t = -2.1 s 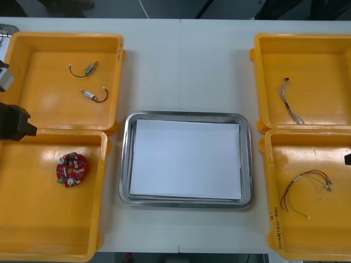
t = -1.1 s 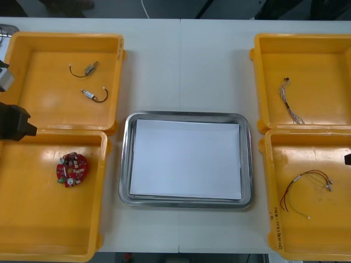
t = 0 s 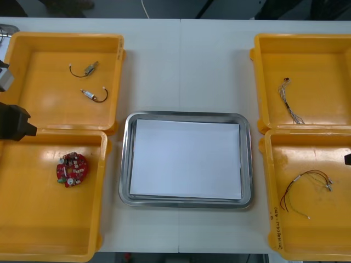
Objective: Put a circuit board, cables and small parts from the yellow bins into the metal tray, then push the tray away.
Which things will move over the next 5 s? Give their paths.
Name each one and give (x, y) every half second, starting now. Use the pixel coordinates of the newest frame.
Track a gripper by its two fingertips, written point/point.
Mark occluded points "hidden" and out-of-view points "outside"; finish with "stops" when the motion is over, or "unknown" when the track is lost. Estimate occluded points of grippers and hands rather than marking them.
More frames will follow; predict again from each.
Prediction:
robot's left gripper: (33, 133)/(13, 133) (33, 133)/(12, 133) (33, 133)/(12, 133) (33, 133)/(12, 133) (33, 133)/(12, 133) (33, 139)/(12, 139) (34, 141)/(14, 139) (40, 156)/(24, 149) (58, 163)/(48, 148) (71, 177)/(62, 162) (68, 183)/(62, 168)
robot's right gripper: (345, 161)/outside (345, 161)/outside (345, 161)/outside (345, 161)/outside (345, 161)/outside outside (345, 162)/outside (332, 164)/outside (315, 173)/(335, 185) (309, 169)/(326, 181) (302, 169)/(318, 181)

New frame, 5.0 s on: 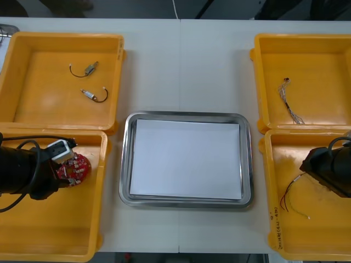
red round circuit board: (72, 170) (72, 170) (72, 170) (72, 170) (74, 169) (70, 168) (57, 163) (56, 158) (79, 152) (111, 155) (138, 161)
red, black and yellow cable: (303, 186) (303, 186) (303, 186) (303, 186) (302, 186) (310, 184) (334, 181) (350, 178) hidden (350, 148) (344, 146)
robot's left gripper: (68, 183)/(61, 168) (74, 191)/(70, 175) (76, 194)/(71, 178) (76, 192)/(72, 175) (74, 186)/(73, 182) (71, 187)/(70, 183) (49, 177)/(48, 172) (51, 176)/(49, 172) (78, 169)/(75, 165) (114, 173)/(112, 168) (142, 179)/(139, 174)
robot's right gripper: (302, 169)/(319, 181) (293, 171)/(308, 184) (287, 174)/(301, 187) (285, 176)/(298, 189) (289, 182)/(291, 184) (298, 184)/(299, 184) (324, 179)/(325, 179) outside outside outside (346, 153)/(346, 153)

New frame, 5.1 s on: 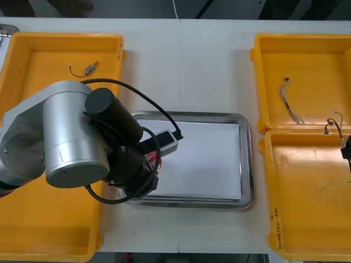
red round circuit board: (144, 163) (151, 171) (154, 175) stops
red, black and yellow cable: (342, 145) (340, 146) (340, 146) (340, 146) (340, 146) (338, 146) (325, 147) (295, 150) (262, 152) (229, 155) (218, 165)
robot's left gripper: (148, 179)/(146, 175) (155, 185)/(152, 180) (159, 188)/(156, 184) (160, 192)/(156, 185) (164, 197)/(154, 181) (153, 179)/(140, 166) (135, 142)/(119, 132) (113, 107)/(95, 104) (91, 87)/(72, 88) (94, 83)/(77, 86) (97, 89)/(81, 93)
robot's right gripper: (343, 153)/(343, 153) (340, 154)/(340, 154) (340, 154)/(340, 154) (340, 154)/(340, 154) (340, 154)/(340, 154) (339, 154)/(340, 154) (325, 150)/(326, 150) (295, 148)/(295, 147) (265, 156)/(265, 156) (225, 155)/(226, 155) (225, 165)/(225, 165)

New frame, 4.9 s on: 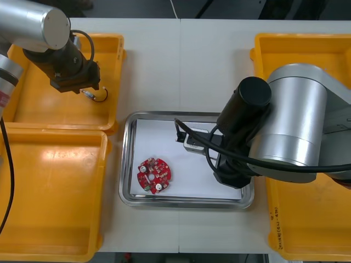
red, black and yellow cable: (219, 164) (214, 170) (212, 173) stops
small silver motor with black lead: (93, 96) (93, 96) (93, 96) (92, 97) (91, 100) (90, 99) (89, 93) (89, 86) (99, 88) (131, 110) (142, 133)
robot's left gripper: (97, 89)/(81, 92) (98, 90)/(82, 94) (99, 94)/(84, 98) (93, 95)/(89, 96) (94, 95)/(89, 96) (90, 95)/(85, 96) (82, 86)/(77, 87) (86, 80)/(81, 80) (102, 80)/(96, 80) (134, 102)/(128, 101) (147, 124)/(142, 123)
robot's right gripper: (224, 163)/(225, 163) (217, 168)/(217, 167) (215, 178)/(215, 178) (208, 182)/(209, 182) (209, 192)/(212, 175) (210, 189)/(214, 171) (223, 172)/(229, 153) (239, 144)/(248, 126) (270, 121)/(284, 107) (294, 112)/(311, 101) (302, 114)/(319, 107)

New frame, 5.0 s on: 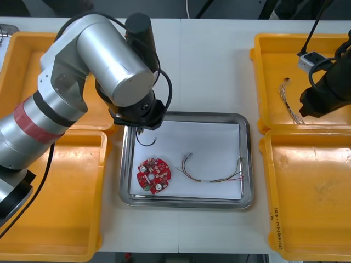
small silver motor with black lead: (142, 133) (144, 139) stops
grey and white wire bundle: (288, 102) (288, 102) (288, 102) (288, 102) (288, 102) (288, 102) (293, 102) (302, 100) (305, 100) (284, 104) (263, 107)
robot's left gripper: (147, 124)/(142, 123) (149, 131)/(144, 130) (150, 134)/(145, 133) (151, 135)/(142, 133) (155, 136)/(139, 131) (156, 128)/(138, 124) (133, 104)/(114, 103) (104, 91)/(87, 87) (90, 84)/(75, 77) (84, 75)/(69, 69) (83, 69)/(70, 61)
robot's right gripper: (302, 114)/(319, 107) (292, 94)/(308, 88) (283, 101)/(298, 96) (282, 104)/(297, 100) (282, 107)/(296, 103) (281, 111)/(295, 107) (288, 110)/(288, 110) (290, 108)/(290, 108) (310, 104)/(310, 104) (304, 86)/(304, 86) (275, 93)/(275, 93)

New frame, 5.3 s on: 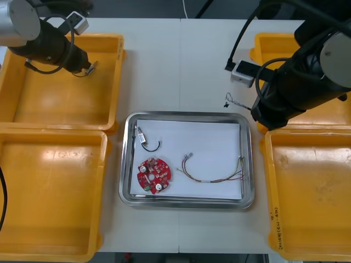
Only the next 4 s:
grey and white wire bundle: (250, 110) (231, 122) (213, 134) (209, 138) stops
small grey motor with black lead: (87, 70) (87, 70) (87, 70) (87, 70) (87, 70) (88, 70) (88, 71) (77, 66) (76, 61)
robot's left gripper: (90, 66)/(77, 58) (98, 70)/(86, 63) (99, 73)/(87, 65) (97, 75)/(85, 67) (99, 75)/(87, 68) (95, 72)/(91, 70) (96, 77)/(93, 75) (84, 73)/(81, 71) (80, 68)/(76, 66)
robot's right gripper: (254, 114)/(255, 113) (226, 124)/(226, 124) (211, 138)/(211, 138) (211, 146)/(211, 146) (209, 152)/(212, 136) (209, 151)/(212, 135) (228, 147)/(231, 130) (253, 131)/(260, 113) (302, 131)/(315, 117)

